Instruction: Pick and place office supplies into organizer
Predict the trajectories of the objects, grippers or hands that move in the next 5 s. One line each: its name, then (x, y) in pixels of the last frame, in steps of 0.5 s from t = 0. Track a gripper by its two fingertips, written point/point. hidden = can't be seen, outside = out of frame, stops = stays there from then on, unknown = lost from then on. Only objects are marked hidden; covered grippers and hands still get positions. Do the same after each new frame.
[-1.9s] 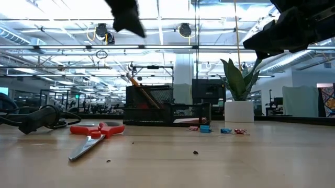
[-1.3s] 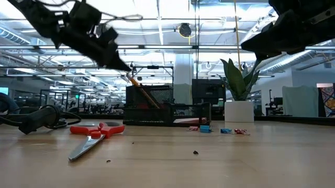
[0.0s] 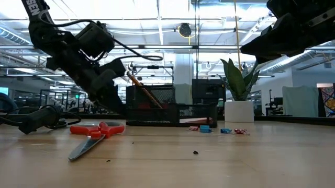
black mesh desk organizer: (167, 109) (173, 109) stops
robot's left gripper: (129, 116)/(129, 116) (132, 112)/(132, 112) (132, 110)/(132, 110) (152, 58)/(151, 58) (139, 31)/(137, 31) (126, 22)/(126, 22) (134, 59)/(133, 61) (136, 61)/(135, 62) (134, 62)/(133, 63) (147, 61)/(145, 61) (165, 77)/(163, 76)
robot's right gripper: (241, 50)/(241, 51) (241, 50)/(241, 50) (241, 50)/(241, 50) (241, 52)/(240, 53) (227, 47)/(227, 47) (221, 61)/(220, 62) (248, 89)/(236, 94) (234, 105)/(223, 109) (212, 94)/(202, 95) (194, 63)/(191, 64) (207, 55)/(206, 55)

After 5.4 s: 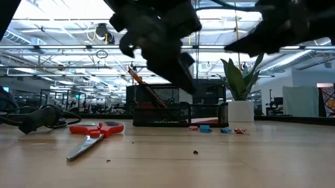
robot's left gripper: (191, 93)/(189, 92) (192, 112)/(190, 112) (174, 52)/(171, 52) outside (198, 74)/(197, 73) (199, 99)/(197, 98) (204, 97)/(203, 97) (236, 92)/(235, 93) (232, 103)/(232, 106) (227, 125)/(225, 131) (228, 130)/(223, 133)
robot's right gripper: (223, 50)/(223, 50) (237, 48)/(237, 48) (238, 44)/(238, 44) (238, 42)/(238, 43) (238, 41)/(238, 42) (238, 42)/(238, 42) (236, 42)/(236, 42) (235, 14)/(235, 14) (235, 21)/(235, 21) stops

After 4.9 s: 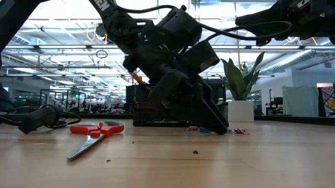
red binder clip: (241, 132) (241, 132) (242, 132) (284, 134) (301, 135) stops
robot's left gripper: (228, 128)/(223, 132) (229, 126)/(224, 129) (237, 135)/(235, 138) (234, 138)/(234, 138) (231, 124)/(230, 124) (227, 117)/(227, 118) (185, 79)/(185, 79) (170, 103)/(170, 104) (171, 101)/(170, 105) (192, 84)/(187, 84) (193, 112)/(191, 116)

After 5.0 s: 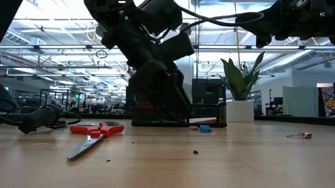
pink binder clip: (193, 128) (193, 128) hidden hidden hidden (169, 127) stops
robot's left gripper: (193, 112)/(191, 116) (194, 123)/(191, 127) (194, 131)/(192, 134) (192, 134)/(191, 134) (187, 117)/(187, 117) (180, 94)/(180, 94) (196, 100)/(194, 101) (177, 117)/(173, 121) (170, 58)/(170, 58) (138, 23)/(137, 23) (134, 29)/(133, 28)
robot's right gripper: (235, 22)/(235, 22) (235, 25)/(235, 25) (235, 25)/(235, 25) (235, 25)/(235, 25) (235, 25)/(235, 26) (235, 25)/(235, 25) (235, 24)/(235, 24) (235, 25)/(235, 25) (244, 45)/(244, 45) (253, 46)/(234, 57) (298, 68)/(280, 88)

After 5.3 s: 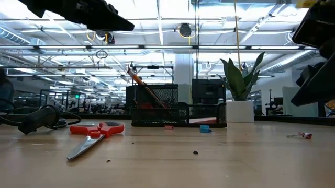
red binder clip: (303, 135) (303, 135) (304, 136) (302, 136) (296, 135) hidden hidden hidden hidden hidden hidden
robot's right gripper: (308, 88)/(294, 103) (313, 127)/(294, 129) (321, 161)/(302, 153) (333, 170)/(318, 162) (320, 162)/(314, 159) (247, 98)/(245, 99) (194, 68)/(194, 69) (169, 90)/(170, 90) (166, 100)/(167, 100) (166, 103)/(169, 104) (159, 93)/(163, 95)

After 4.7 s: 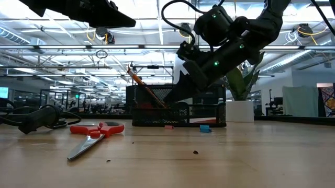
robot's left gripper: (137, 23)/(136, 23) (137, 22)/(136, 22) (136, 21)/(135, 20) (136, 21)/(135, 20) (136, 21)/(135, 20) (135, 23)/(134, 22) (132, 43)/(131, 43) (150, 59)/(149, 59) (153, 79)/(152, 80) (150, 60)/(149, 61) (136, 40)/(135, 40)
robot's right gripper: (164, 102)/(168, 102) (157, 93)/(161, 96) (158, 92)/(166, 96) (157, 90)/(162, 93) (149, 83)/(162, 92) (149, 81)/(154, 86) (149, 79)/(157, 76) (149, 76)/(156, 73) (143, 67)/(151, 65) (161, 90)/(165, 86) (186, 117)/(187, 116)

